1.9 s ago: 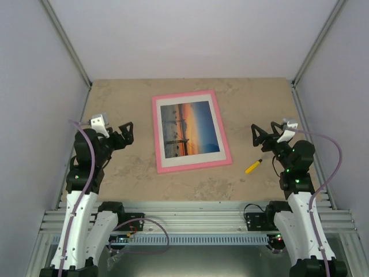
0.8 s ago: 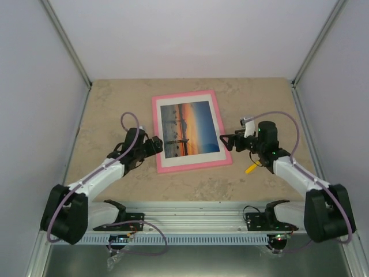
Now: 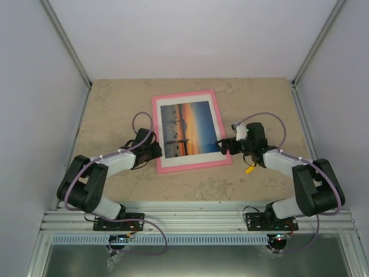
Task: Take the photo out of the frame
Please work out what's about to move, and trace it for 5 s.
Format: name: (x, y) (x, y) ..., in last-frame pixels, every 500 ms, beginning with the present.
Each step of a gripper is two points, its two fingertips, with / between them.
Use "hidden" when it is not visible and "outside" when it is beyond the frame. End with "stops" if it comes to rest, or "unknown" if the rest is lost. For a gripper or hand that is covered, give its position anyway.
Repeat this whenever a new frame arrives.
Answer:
pink picture frame with photo: (189, 130) (189, 130) (187, 131) (185, 129) (187, 129) (188, 128) (189, 126) (180, 116) (189, 112) (195, 118) (193, 126)
robot's left gripper: (153, 152)/(161, 149) (156, 150)/(160, 148) (153, 148)/(157, 147) (150, 143)/(154, 142) (150, 142)/(154, 141) (147, 139)/(152, 137) (127, 132)/(143, 122) (119, 139)/(132, 127) (137, 144)/(148, 133) (152, 152)/(159, 139) (162, 154)/(167, 142)
robot's right gripper: (216, 143)/(231, 140) (213, 145)/(228, 141) (199, 151)/(213, 140) (183, 174)/(192, 155) (181, 164)/(184, 152) (179, 155)/(180, 151) (183, 150)/(184, 146) (189, 137)/(193, 134) (204, 127)/(208, 126) (215, 130)/(217, 131) (215, 137)/(216, 139)

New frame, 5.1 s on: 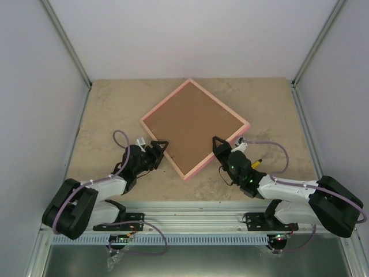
pink picture frame with photo: (193, 127) (189, 129) (185, 131) (184, 134) (192, 137) (196, 134) (193, 133) (187, 136) (183, 139) stops
robot's left gripper: (163, 154)/(168, 142) (165, 152)/(166, 148) (163, 151)/(164, 148) (160, 146)/(162, 143) (165, 147)/(168, 145) (166, 141)/(169, 139) (163, 135)/(168, 133) (152, 142)/(160, 138) (145, 148)/(157, 143) (132, 145)/(149, 136) (144, 150)/(160, 143)
robot's right gripper: (214, 138)/(216, 140) (212, 142)/(213, 145) (213, 146)/(221, 155) (225, 135)/(242, 139) (216, 138)/(233, 136) (215, 142)/(231, 141) (215, 141)/(230, 140) (208, 144)/(223, 143) (205, 149)/(219, 147) (222, 136)/(241, 138) (243, 150)/(262, 157)

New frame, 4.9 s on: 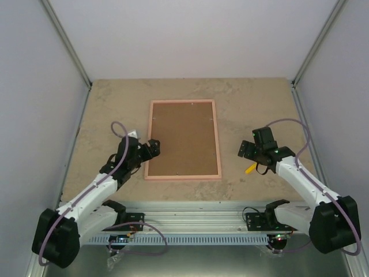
yellow-handled screwdriver: (256, 164) (256, 164) (252, 163) (236, 156) (214, 146) (207, 144) (203, 144) (201, 145) (197, 141) (197, 141) (201, 147)
robot's left gripper: (142, 149)/(159, 142) (152, 153)/(169, 148) (162, 151)/(178, 148) (174, 153)/(190, 152) (192, 155)/(206, 157) (203, 154)/(210, 155) (206, 153)/(209, 154) (203, 154)/(205, 154) (193, 148)/(196, 149) (193, 150)/(196, 151) (198, 154)/(200, 156)
robot's right gripper: (241, 148)/(261, 155) (252, 162)/(264, 167) (253, 160)/(256, 161) (231, 150)/(234, 151) (210, 140)/(212, 140) (205, 141)/(207, 142) (201, 141)/(203, 142) (199, 142)/(201, 143) (208, 135)/(213, 137) (203, 139)/(208, 139) (201, 138)/(205, 139)

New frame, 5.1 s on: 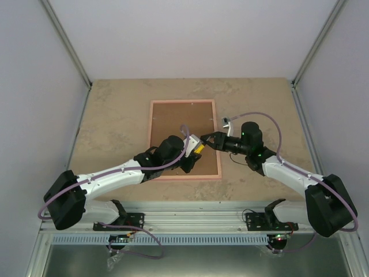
yellow-handled screwdriver: (201, 147) (201, 148) (204, 150) (204, 150) (202, 150) (199, 150) (194, 156) (198, 161) (203, 164) (205, 162) (206, 161)
robot's left gripper: (198, 154)/(200, 156) (196, 153)/(200, 156) (195, 147)/(203, 154) (200, 150)/(204, 154) (203, 152)/(205, 154) (199, 152)/(201, 154) (191, 158)/(194, 160) (195, 164)/(197, 166) (200, 167)/(203, 169) (204, 165)/(206, 167) (205, 163)/(208, 164)
robot's right gripper: (201, 138)/(204, 138) (201, 139)/(201, 139) (203, 144)/(204, 144) (204, 142)/(204, 142) (204, 142)/(204, 142) (206, 138)/(208, 139) (214, 136)/(222, 137) (215, 147)/(222, 147) (216, 147)/(219, 147) stops

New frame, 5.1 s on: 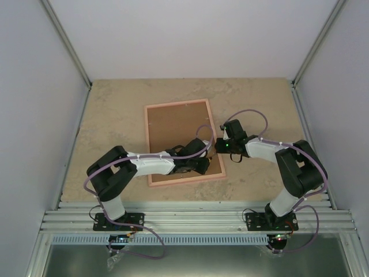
pink picture frame with photo: (182, 141) (180, 142) (181, 142) (180, 151) (179, 156) stops
yellow-handled screwdriver: (207, 160) (202, 156) (197, 155) (191, 151) (187, 151) (189, 151) (196, 149) (201, 145) (203, 142) stops
robot's left gripper: (206, 163)/(208, 164) (200, 160)/(203, 160) (196, 158)/(198, 158) (188, 154)/(191, 154) (184, 154)/(187, 155) (186, 155)/(189, 155) (194, 152)/(197, 153) (199, 150)/(202, 150) (201, 147)/(204, 148) (201, 144)/(204, 145) (201, 144)/(203, 144)
robot's right gripper: (215, 146)/(218, 147) (215, 147)/(217, 147) (215, 148)/(218, 148) (214, 159)/(218, 159) (207, 140)/(216, 139) (207, 141)/(214, 141) (211, 142)/(214, 142) stops

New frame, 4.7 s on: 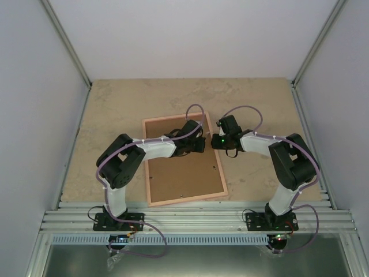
pink picture frame with photo: (182, 158) (182, 158) (182, 158) (183, 158) (193, 151) (200, 142) (200, 142) (192, 139) (181, 134) (177, 132) (177, 132)
yellow-handled screwdriver: (202, 140) (202, 140) (194, 137) (189, 137) (175, 135) (167, 137) (165, 136) (164, 136) (158, 136) (157, 137) (159, 139)
robot's left gripper: (201, 143)/(203, 144) (201, 144)/(203, 144) (194, 140)/(196, 140) (188, 141)/(191, 140) (174, 138)/(177, 138) (166, 140)/(169, 140) (165, 140)/(167, 139) (164, 139)/(166, 139) (158, 139)/(161, 139) (156, 141)/(158, 140) (159, 143)/(161, 142)
robot's right gripper: (212, 143)/(215, 143) (212, 143)/(215, 143) (212, 143)/(215, 143) (213, 143)/(216, 143) (225, 144)/(228, 145) (232, 144)/(238, 148) (222, 162)/(236, 165) (202, 181)/(216, 180) (172, 173)/(185, 170) (197, 134)/(210, 133) (212, 112)/(224, 111)

